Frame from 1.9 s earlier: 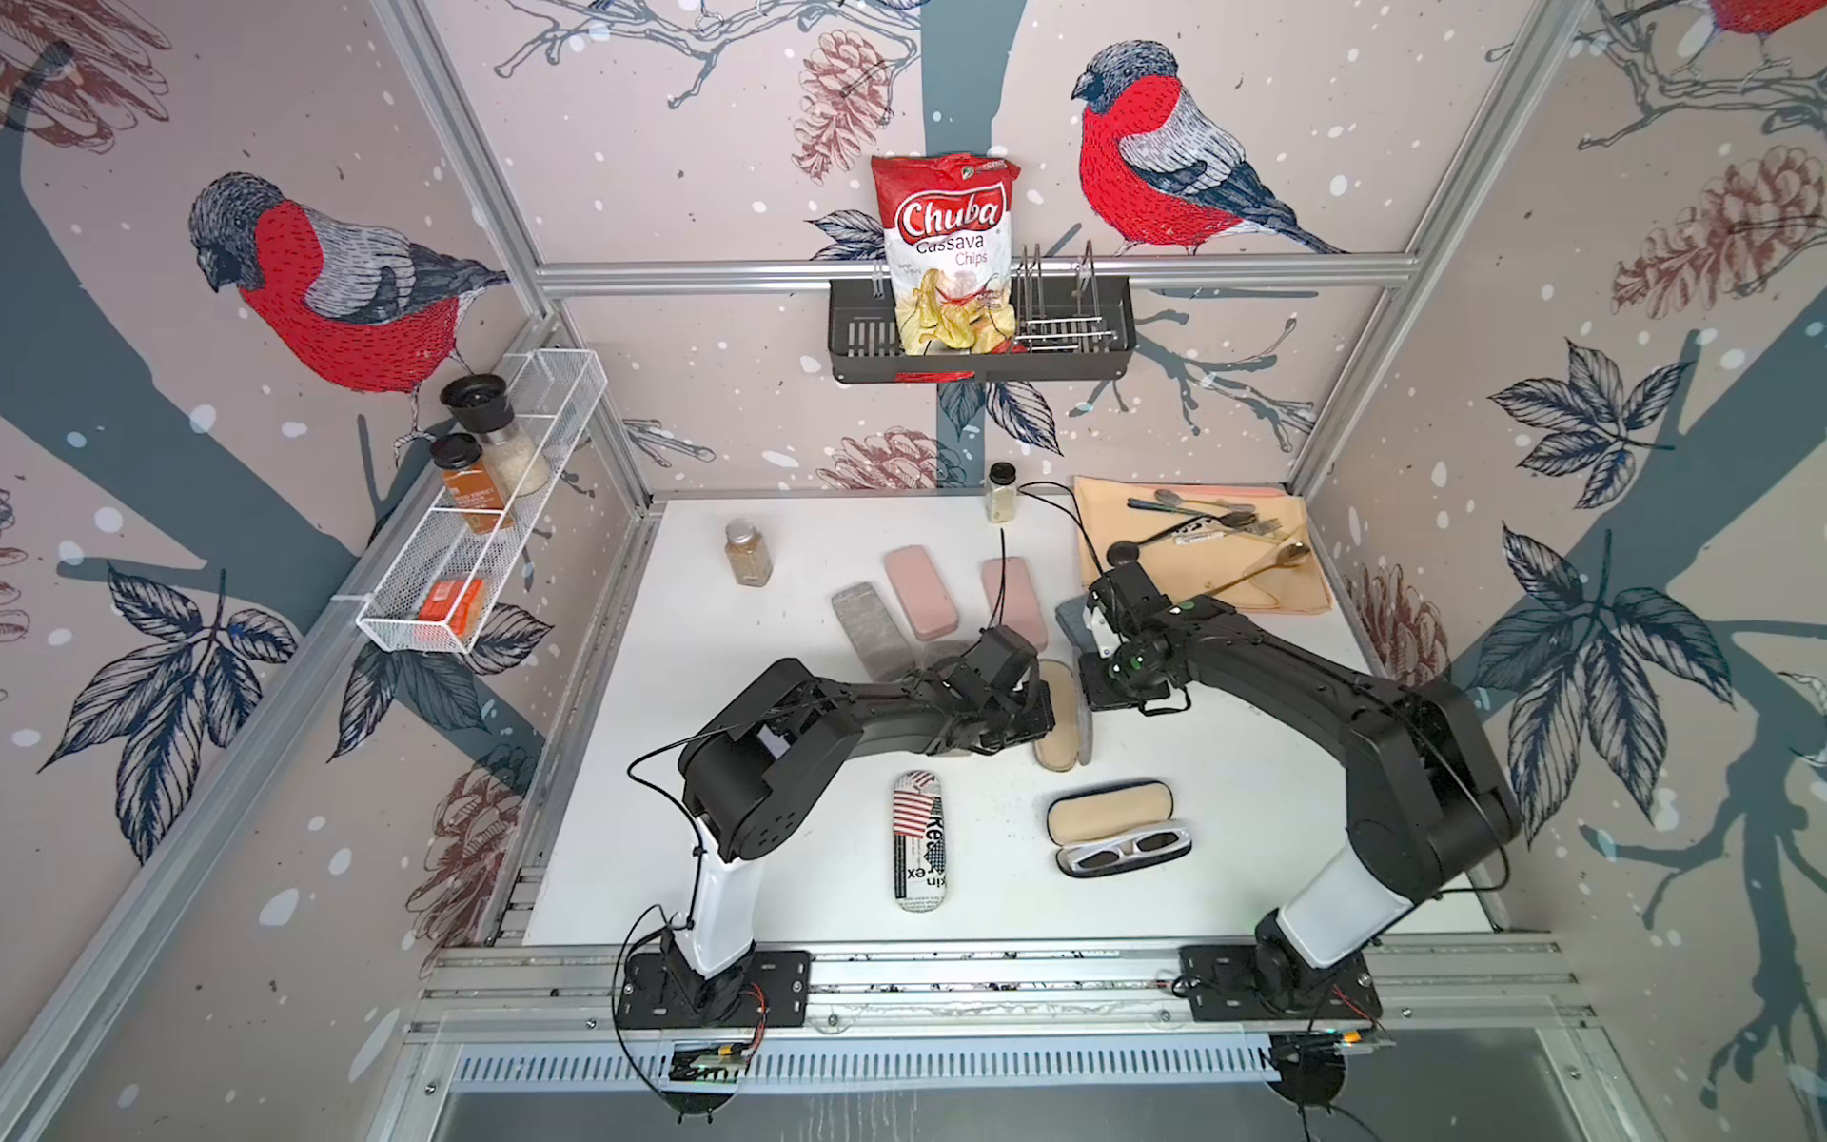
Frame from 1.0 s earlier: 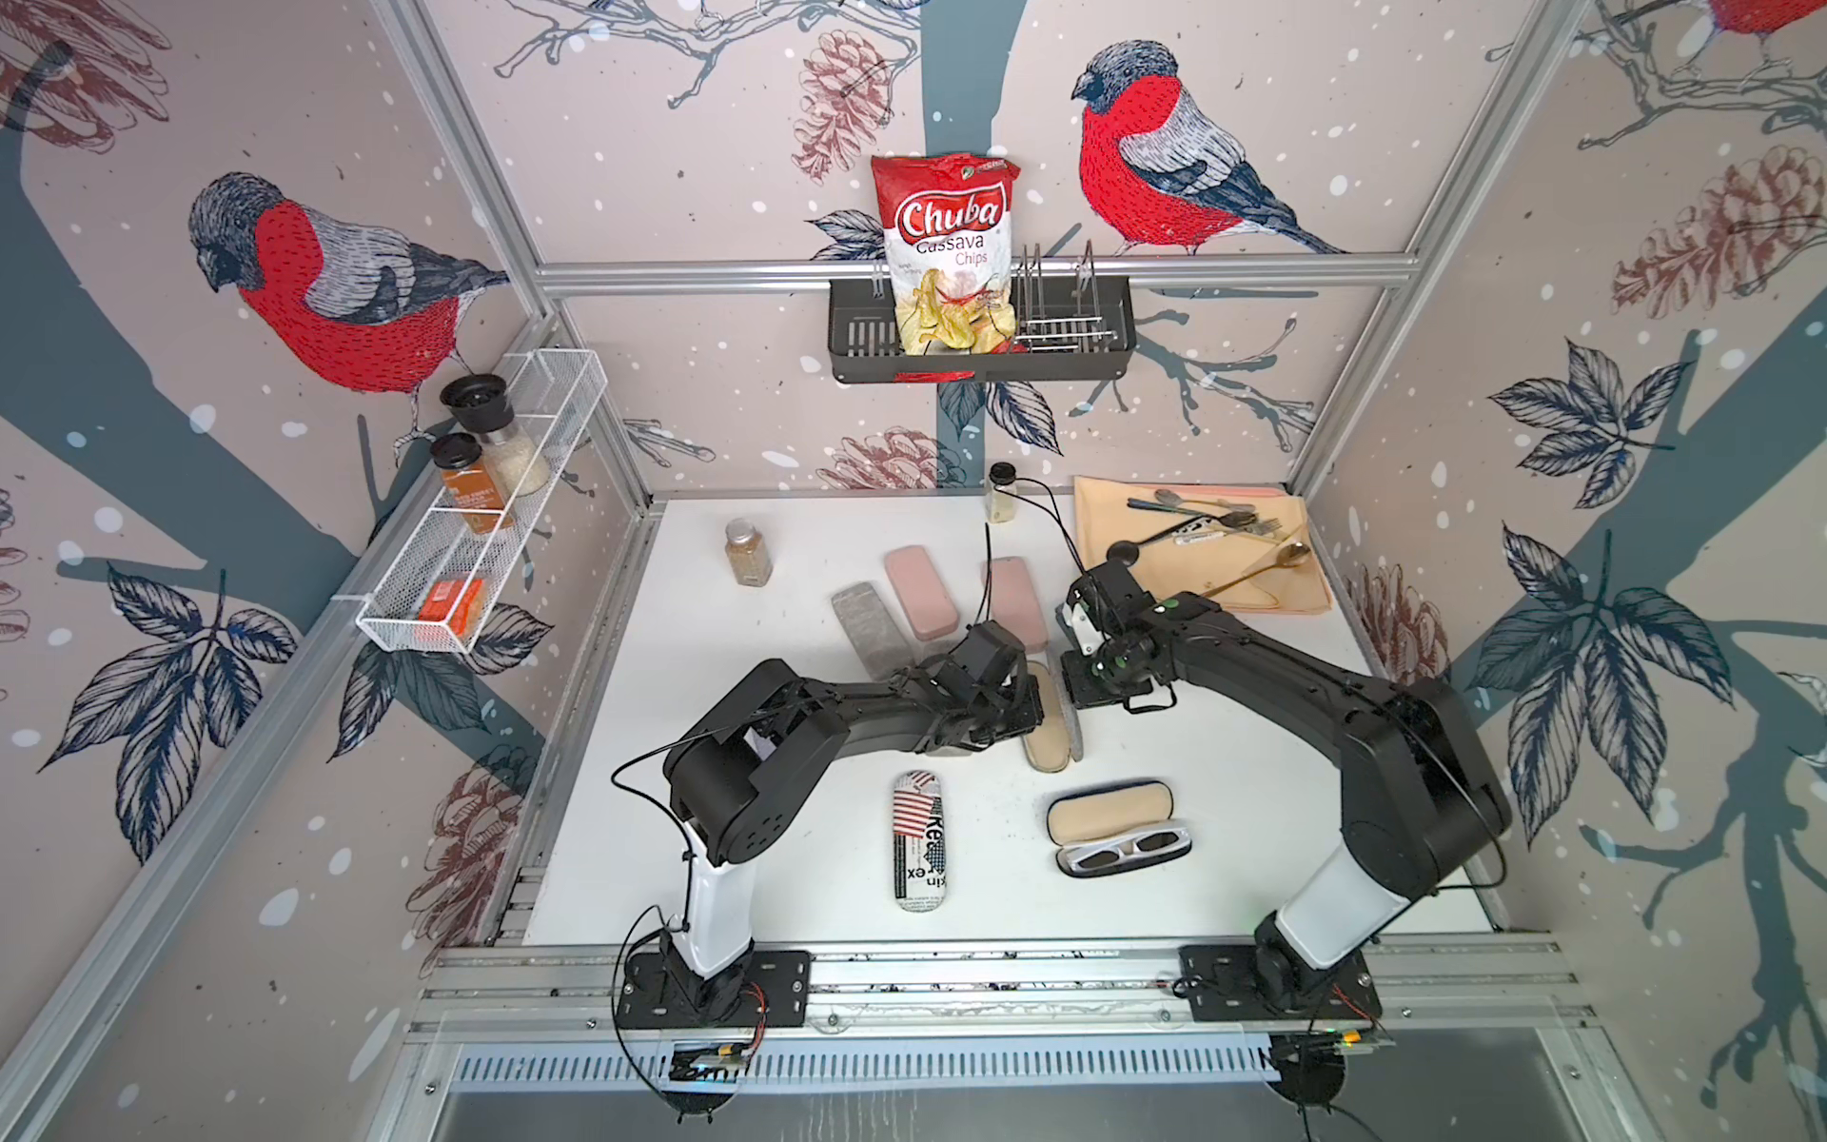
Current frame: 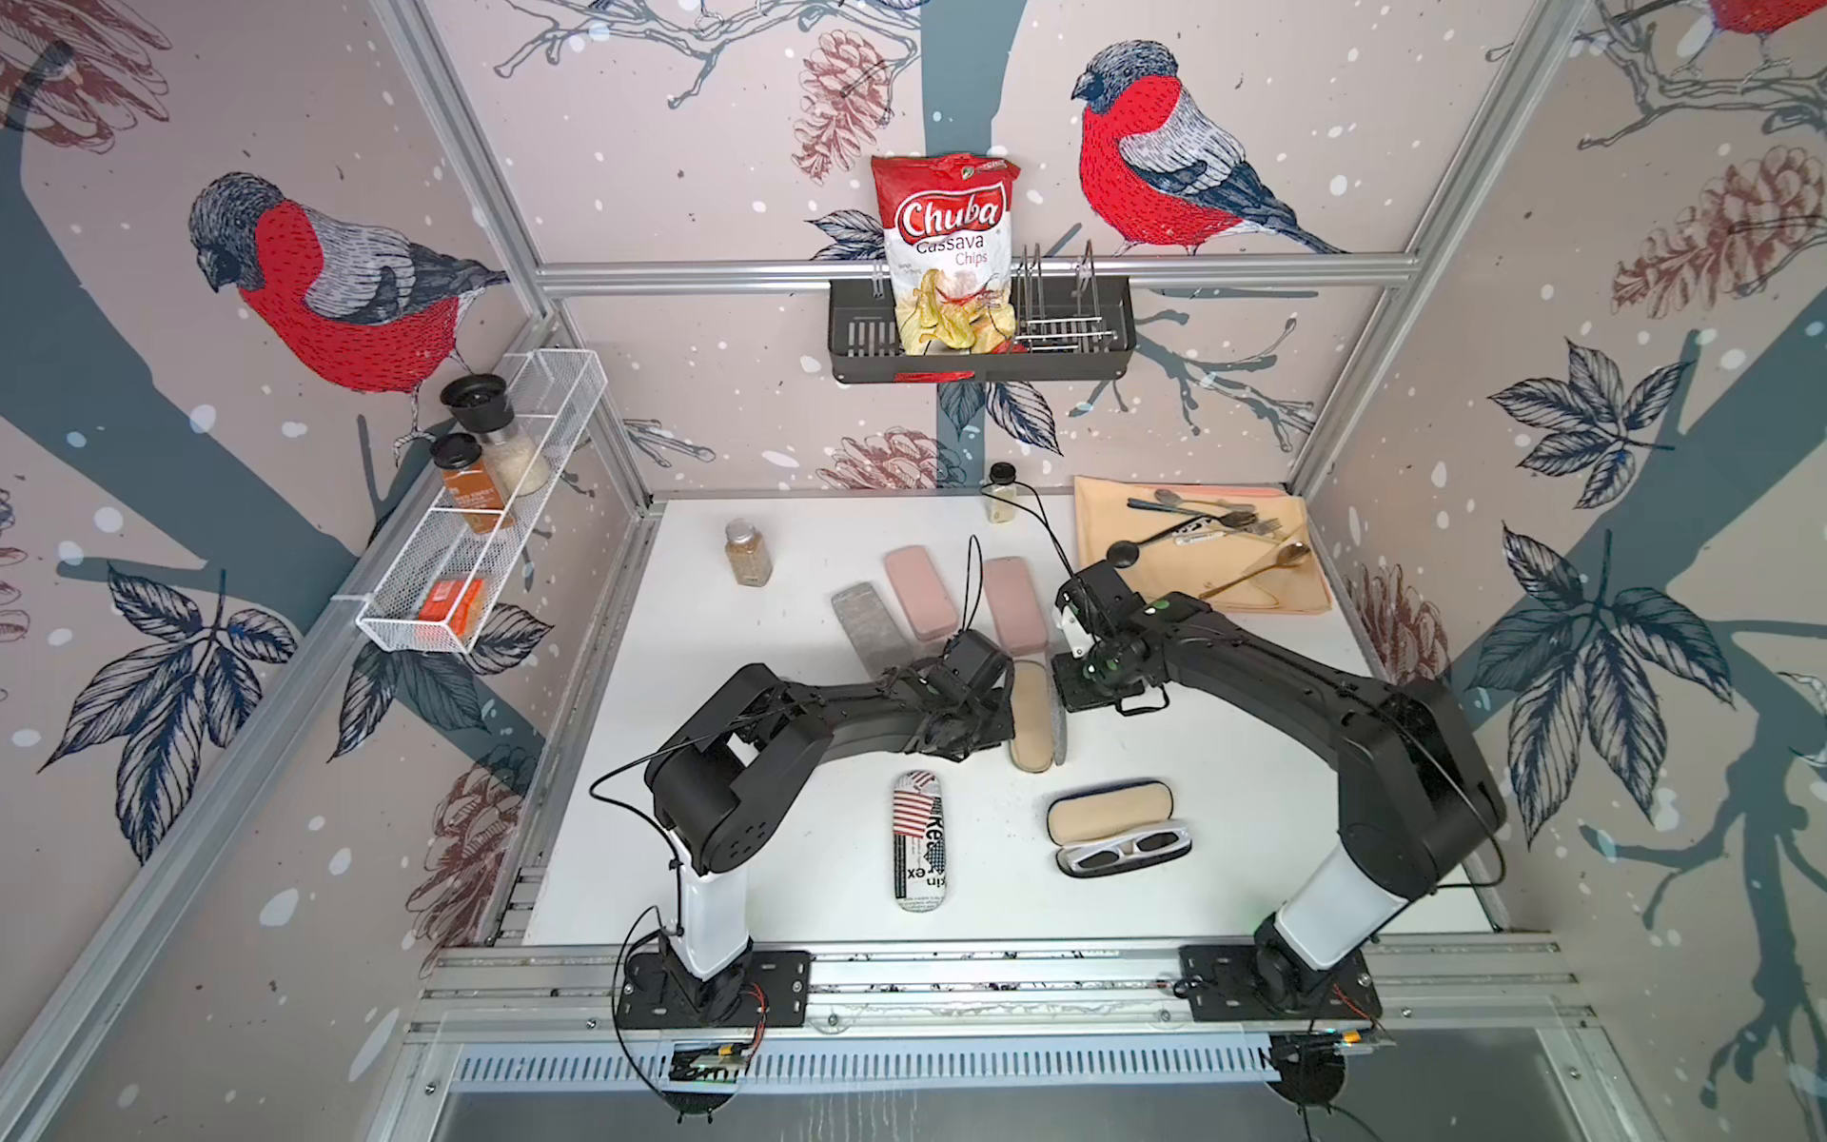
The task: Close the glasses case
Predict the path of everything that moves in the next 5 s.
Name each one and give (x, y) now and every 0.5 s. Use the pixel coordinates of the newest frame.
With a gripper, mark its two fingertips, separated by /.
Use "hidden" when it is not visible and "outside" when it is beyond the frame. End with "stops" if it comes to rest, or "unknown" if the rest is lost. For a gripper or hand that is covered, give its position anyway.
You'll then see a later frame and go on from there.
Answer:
robot's left gripper: (1000, 731)/(1003, 730) (1007, 730)/(1009, 729) (1006, 730)/(1008, 729) (1012, 727)/(1014, 726) (1015, 718)/(1017, 718) (992, 706)/(1012, 700) (959, 727)/(1018, 712) (961, 786)/(1020, 779) (1004, 818)/(1020, 818) (1028, 811)/(1053, 811) (1041, 815)/(1064, 815)
robot's right gripper: (1065, 697)/(1073, 696) (1058, 703)/(1066, 701) (1049, 705)/(1057, 703) (1032, 712)/(1040, 710) (1040, 704)/(1041, 704) (1050, 723)/(1112, 709) (1092, 770)/(1169, 759) (1108, 769)/(1186, 759) (1156, 780)/(1188, 787) (1164, 798)/(1202, 810) (1153, 809)/(1181, 818)

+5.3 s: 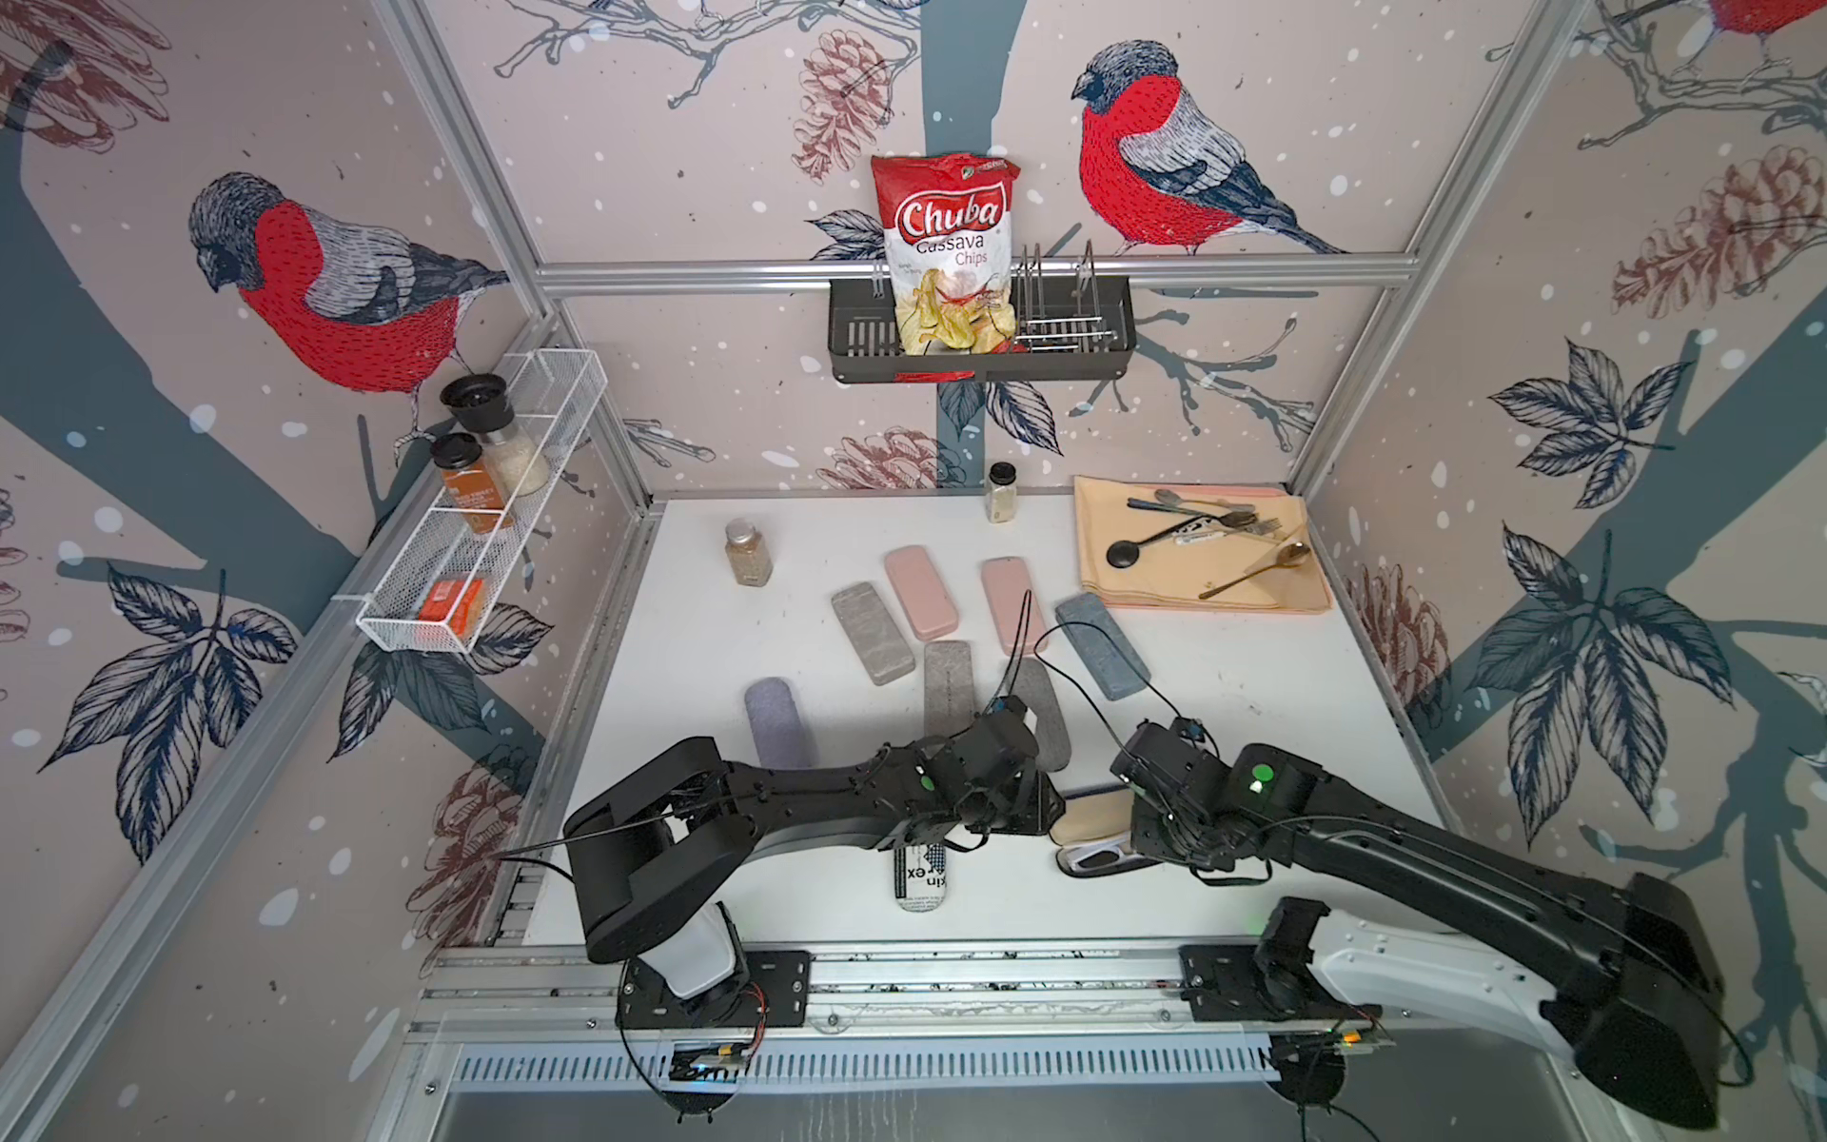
black glasses case with tan lining: (1119, 828) (1121, 842) (1126, 850) (1128, 837) (1128, 811) (1133, 791) stops
white sunglasses: (1125, 848) (1130, 862) (1128, 863) (1123, 844) (1122, 821) hidden hidden (1131, 799) stops
robot's left gripper: (1041, 809)/(1065, 810) (1028, 802)/(1051, 802) (1018, 816)/(1042, 816) (1021, 814)/(1045, 814) (1020, 811)/(1044, 812) (1019, 811)/(1042, 811) (1031, 807)/(1054, 807) (1063, 802)/(1081, 802) (1078, 819)/(1080, 819) (1098, 821)/(1100, 821) (1114, 816)/(1115, 816)
robot's right gripper: (1141, 833)/(1168, 840) (1145, 856)/(1171, 863) (1134, 866)/(1163, 874) (1118, 867)/(1149, 876) (1101, 837)/(1135, 848) (1092, 821)/(1128, 830) (1100, 792)/(1138, 803) (1203, 734)/(1243, 757) (1197, 734)/(1199, 736) (1177, 745)/(1179, 746) (1150, 744)/(1152, 744)

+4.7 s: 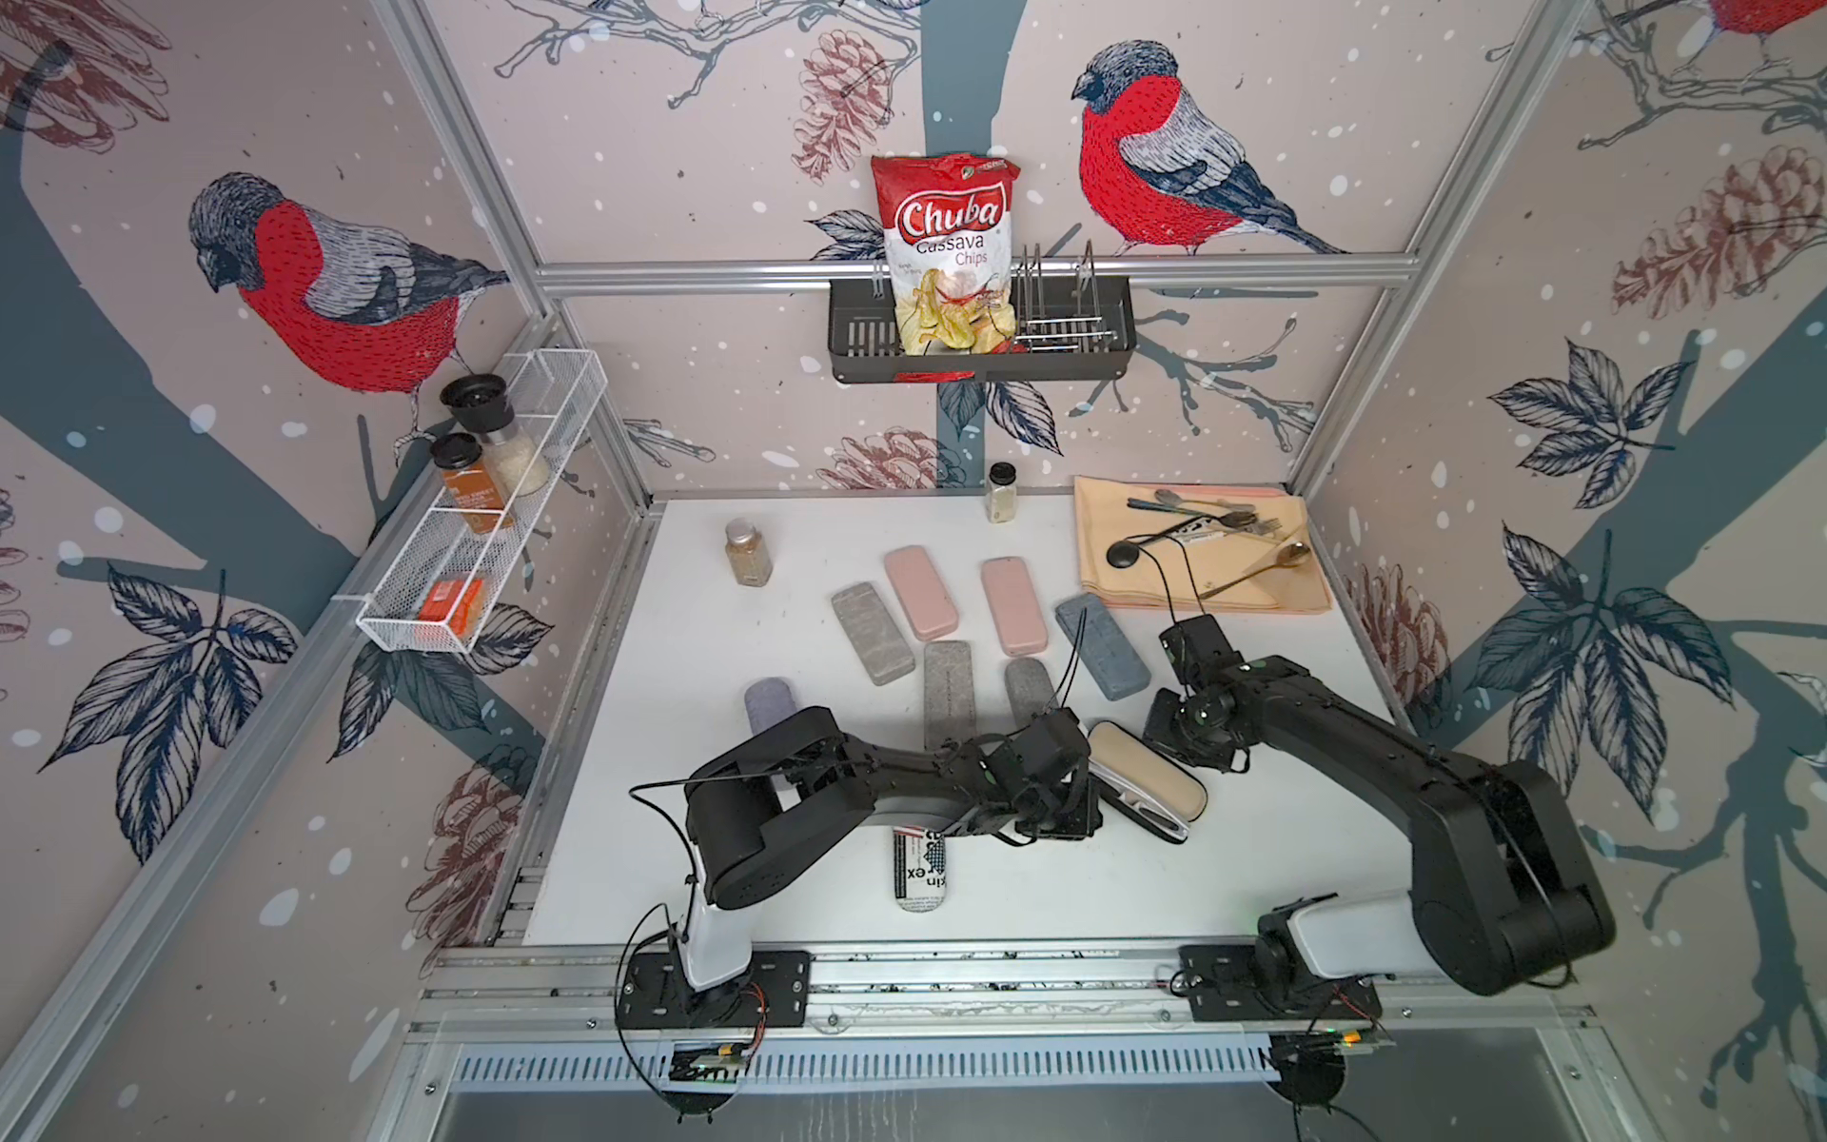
robot's left gripper: (1101, 823)/(1102, 823) (1118, 815)/(1119, 815) (1118, 815)/(1119, 815) (1118, 816)/(1120, 816) (1121, 812)/(1122, 812) (1119, 812)/(1121, 812) (1118, 814)/(1119, 814) (1120, 814)/(1122, 814) (1120, 819)/(1122, 819) (1118, 814)/(1120, 814) (1128, 792)/(1129, 793)

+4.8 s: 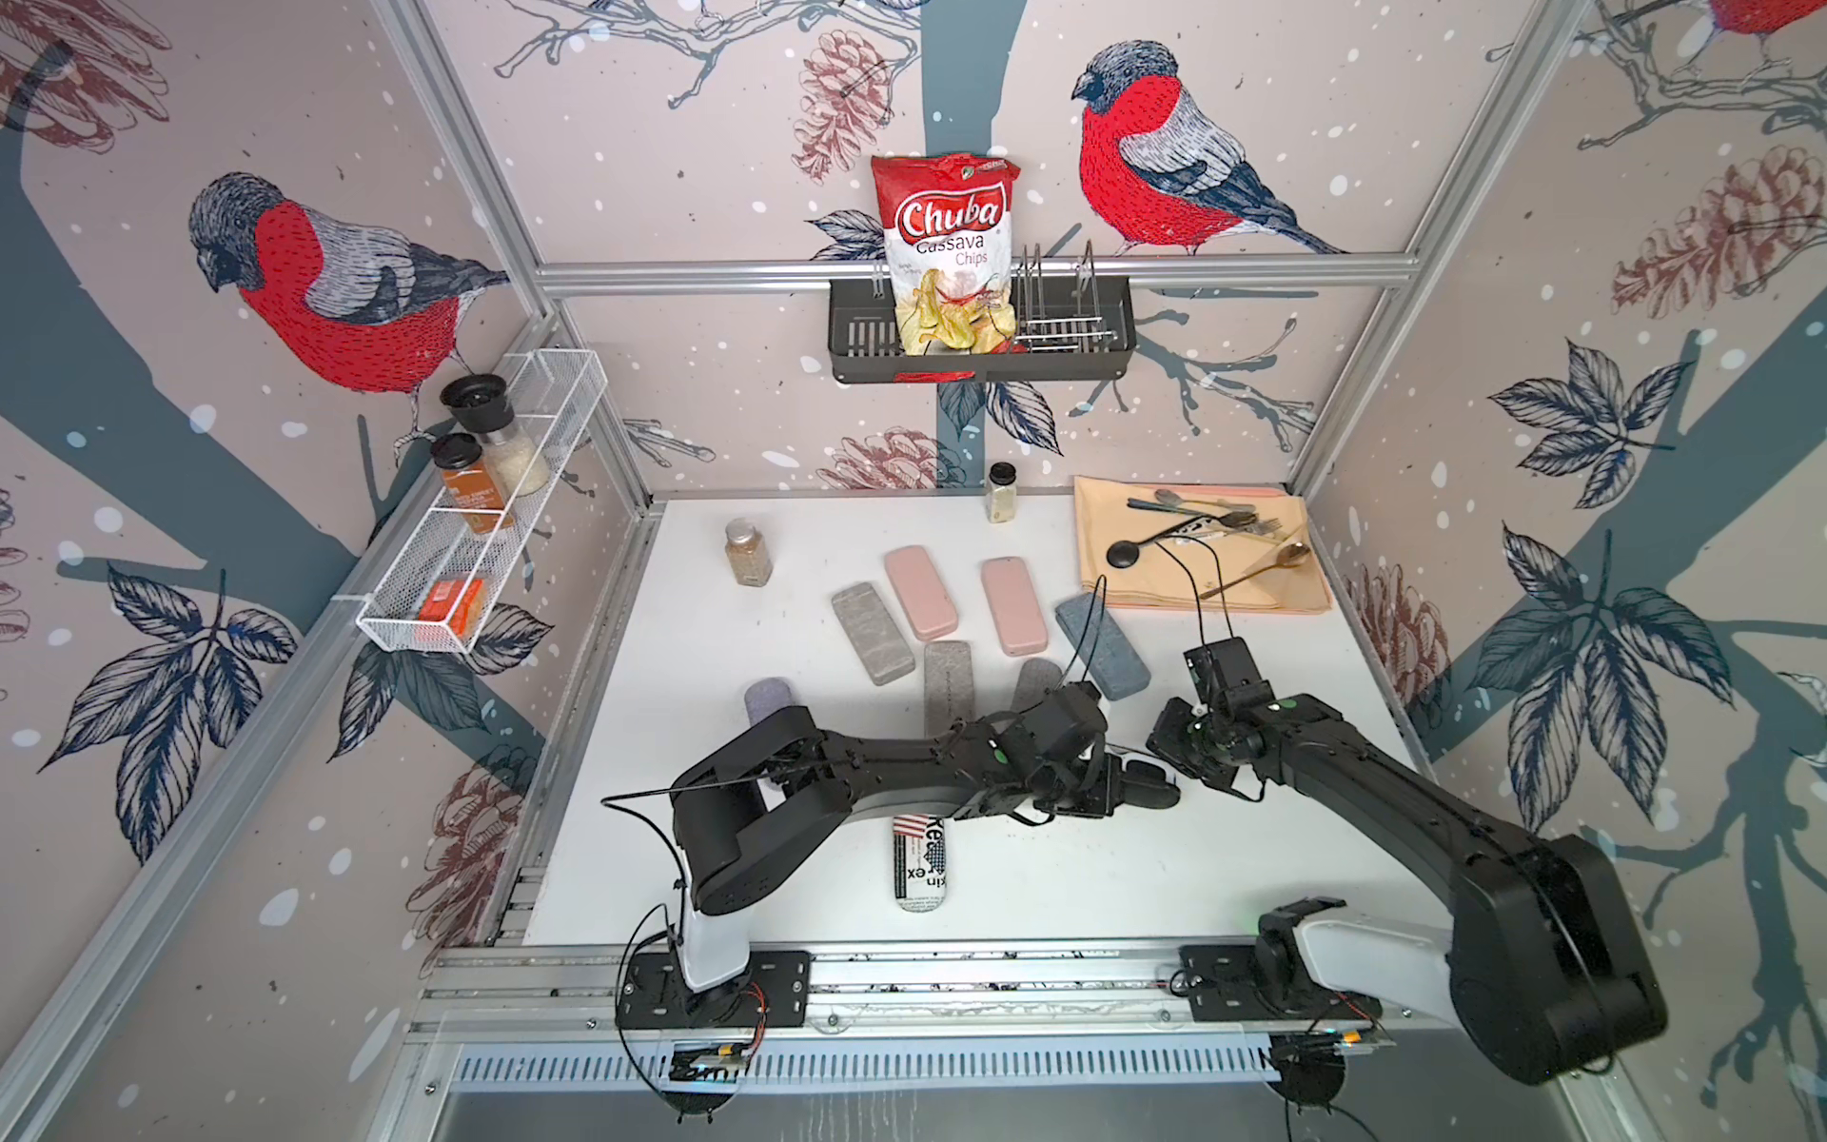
white sunglasses: hidden hidden hidden hidden (1108, 771) (1108, 773) (1109, 775) (1110, 781) (1105, 798) (1102, 811) (1102, 817)
robot's left gripper: (1124, 799)/(1125, 799) (1124, 791)/(1126, 792) (1103, 780)/(1105, 780) (1094, 773)/(1096, 773) (1064, 762)/(1065, 762) (1067, 798)/(1069, 798) (1068, 814)/(1070, 813) (1068, 820)/(1069, 820) (1076, 819)/(1077, 819) (1075, 808)/(1077, 808) (1076, 804)/(1077, 804)
robot's right gripper: (1161, 749)/(1162, 750) (1165, 753)/(1166, 754) (1161, 750)/(1162, 751) (1144, 721)/(1145, 722) (1127, 725)/(1128, 725) (1130, 733)/(1131, 734) (1111, 742)/(1112, 743) (1105, 741)/(1107, 741) stops

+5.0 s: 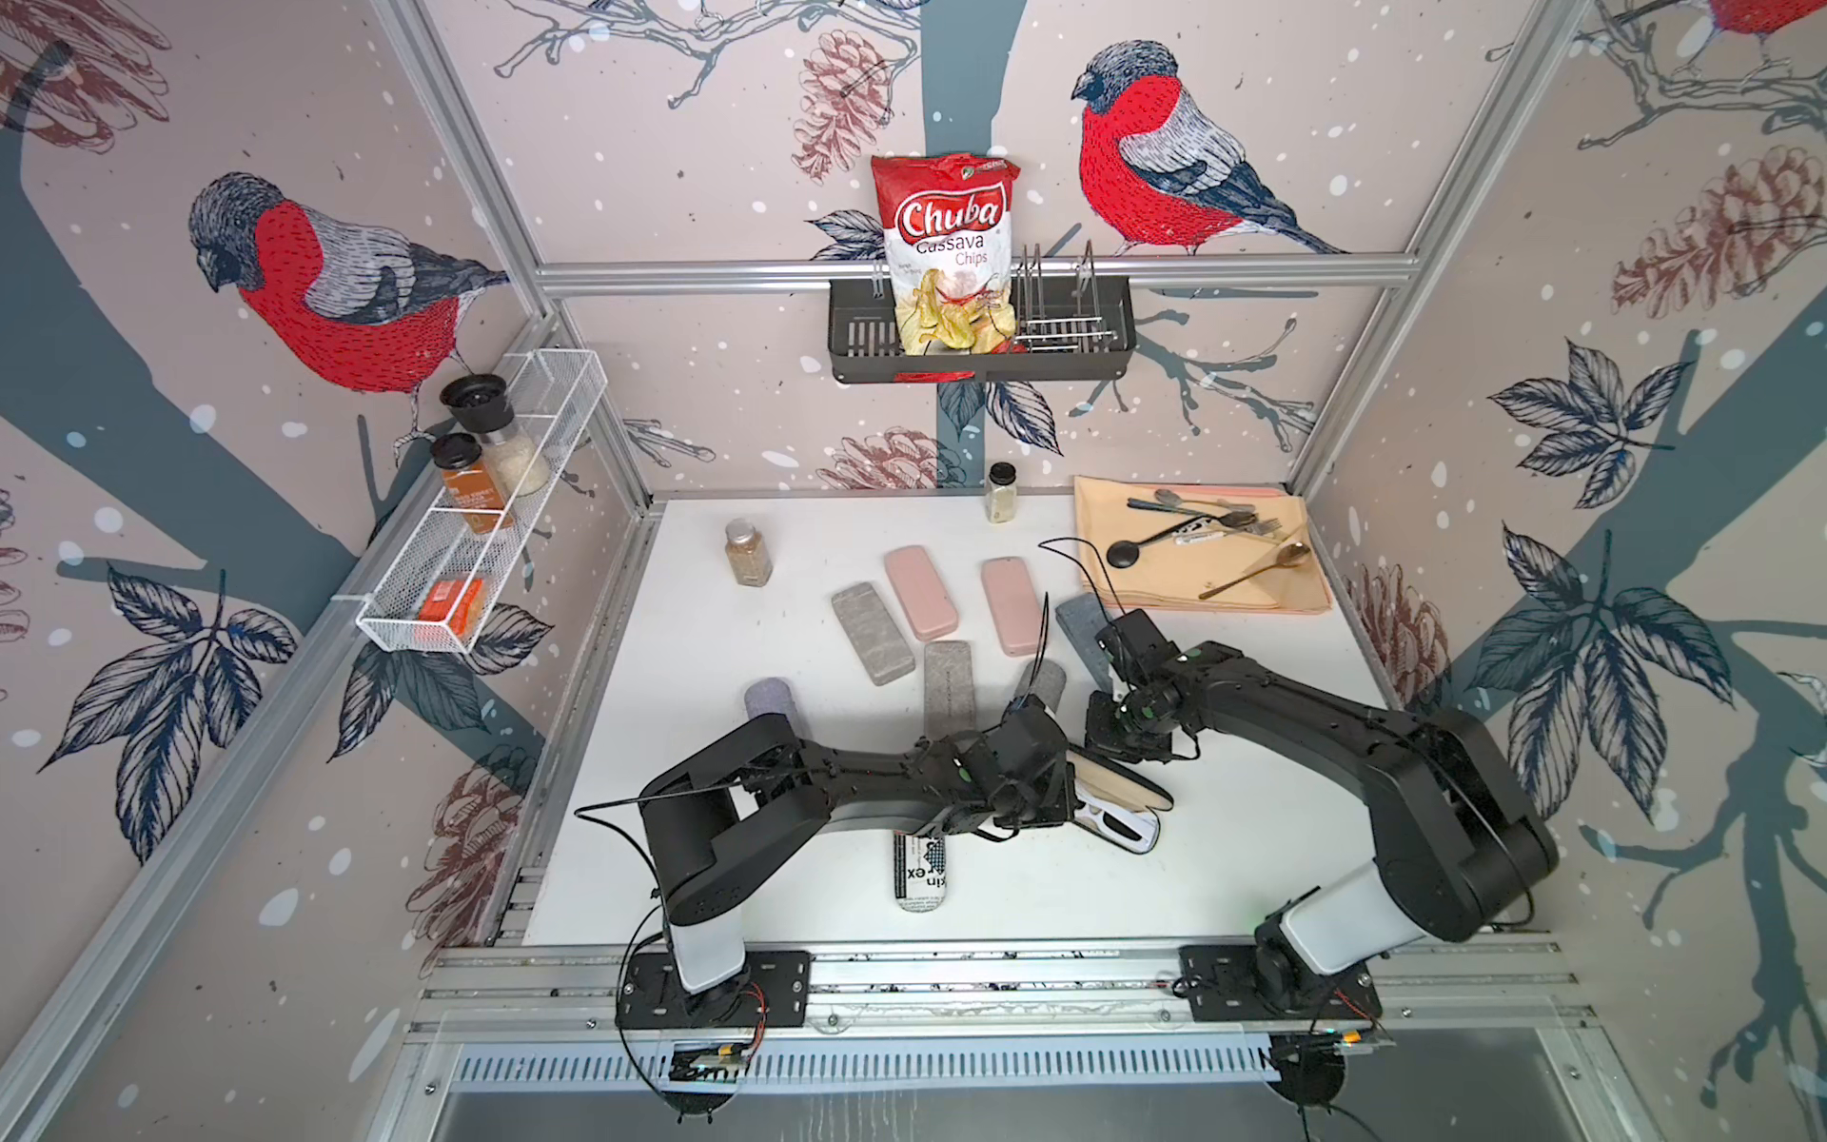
robot's left gripper: (1076, 804)/(1077, 804) (1070, 812)/(1071, 812) (1061, 845)/(1062, 845) stops
robot's right gripper: (1097, 750)/(1100, 750) (1103, 749)/(1105, 749) (1111, 759)/(1113, 759) (1123, 772)/(1126, 773) (1134, 772)/(1137, 773) (1129, 774)/(1132, 775) (1127, 777)/(1131, 778) (1127, 775)/(1130, 776) (1120, 767)/(1124, 768) (1119, 770)/(1122, 771) (1118, 782)/(1121, 783)

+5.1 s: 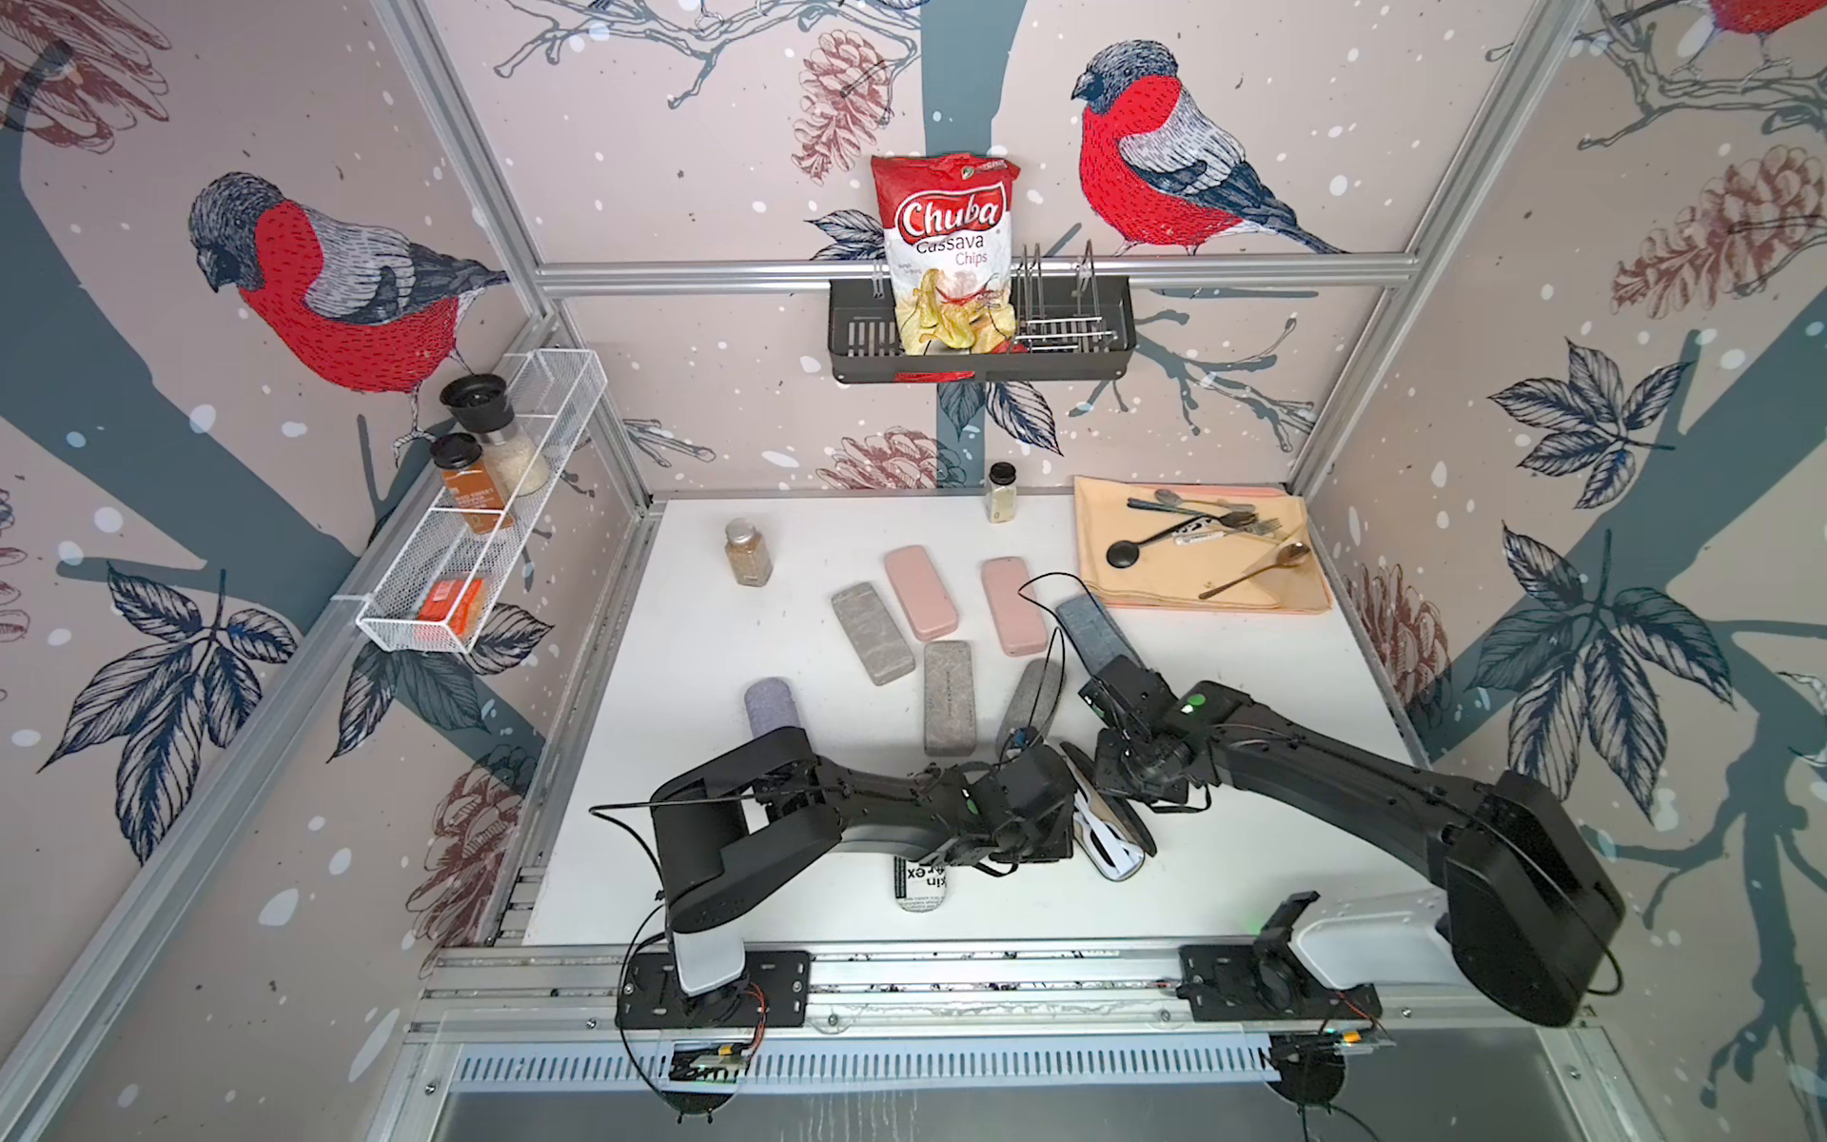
robot's left gripper: (1067, 837)/(1068, 837) (1067, 836)/(1068, 836) (1067, 835)/(1068, 835) (1066, 835)/(1068, 835) (1067, 835)/(1069, 834) (1068, 834)/(1070, 834) (1069, 834)/(1070, 834) (1070, 834)/(1072, 834) (1070, 831)/(1072, 831) (1069, 814)/(1071, 814) (999, 746)/(1068, 747)
robot's right gripper: (1117, 782)/(1121, 782) (1103, 768)/(1118, 772) (1102, 763)/(1119, 769) (1098, 761)/(1116, 767) (1095, 759)/(1118, 767) (1099, 763)/(1111, 767) (1088, 759)/(1095, 761) (1084, 771)/(1093, 774) (1086, 794)/(1096, 797) (1087, 774)/(1101, 779) (1079, 739)/(1123, 752)

